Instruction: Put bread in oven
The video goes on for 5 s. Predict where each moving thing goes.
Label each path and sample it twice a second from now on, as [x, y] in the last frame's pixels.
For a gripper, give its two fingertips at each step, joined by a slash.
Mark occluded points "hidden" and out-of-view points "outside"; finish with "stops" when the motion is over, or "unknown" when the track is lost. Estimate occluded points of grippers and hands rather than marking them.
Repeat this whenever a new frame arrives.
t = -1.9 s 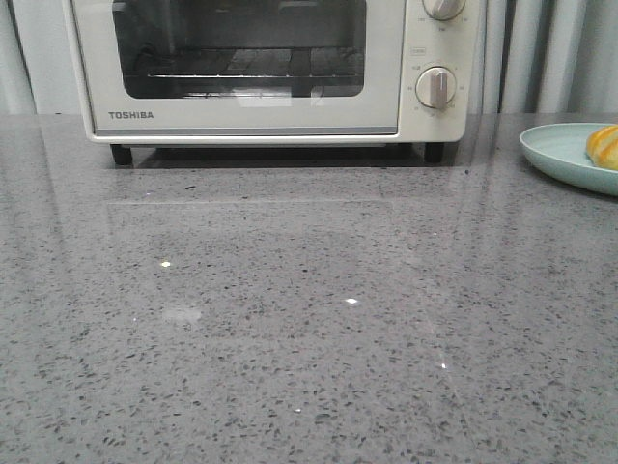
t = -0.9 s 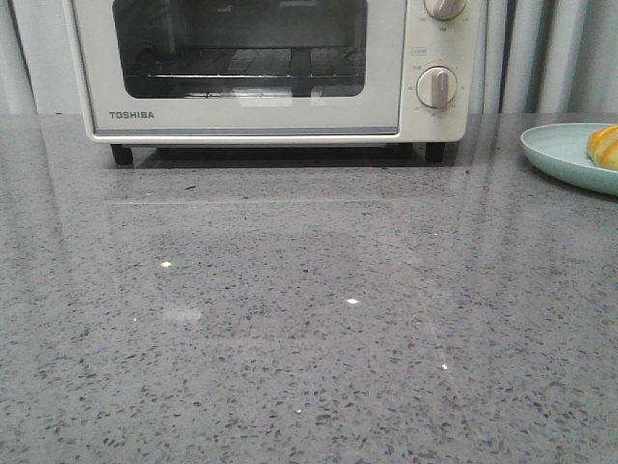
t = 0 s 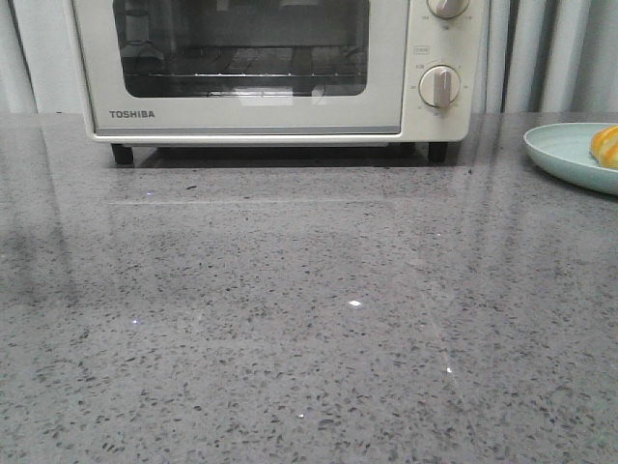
oven door with glass window: [239, 60] [239, 60] [239, 60] [239, 60] [239, 61] [239, 63] [233, 133] [230, 166] [229, 174] stops
left gripper: outside outside outside outside outside [154, 5]/[176, 2] [175, 163]/[191, 143] [164, 145]/[180, 122] outside outside outside

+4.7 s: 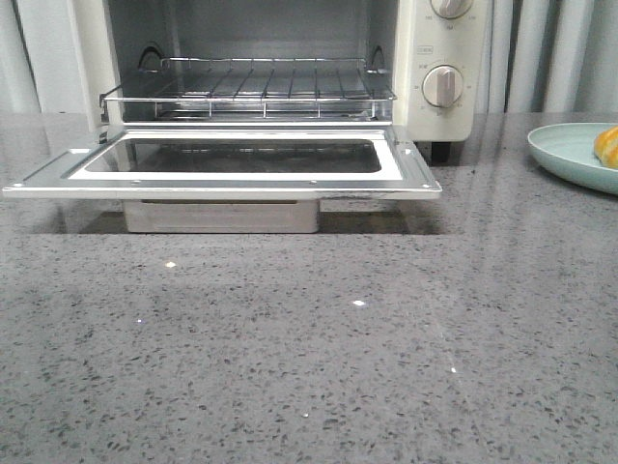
golden croissant: [608, 147] hidden hidden hidden [268, 23] [264, 35] [262, 52] [263, 61] stops
right gripper: outside outside outside outside [296, 42]/[323, 26] [287, 56]/[314, 42] [284, 62]/[325, 52] [288, 59]/[342, 52] outside outside outside

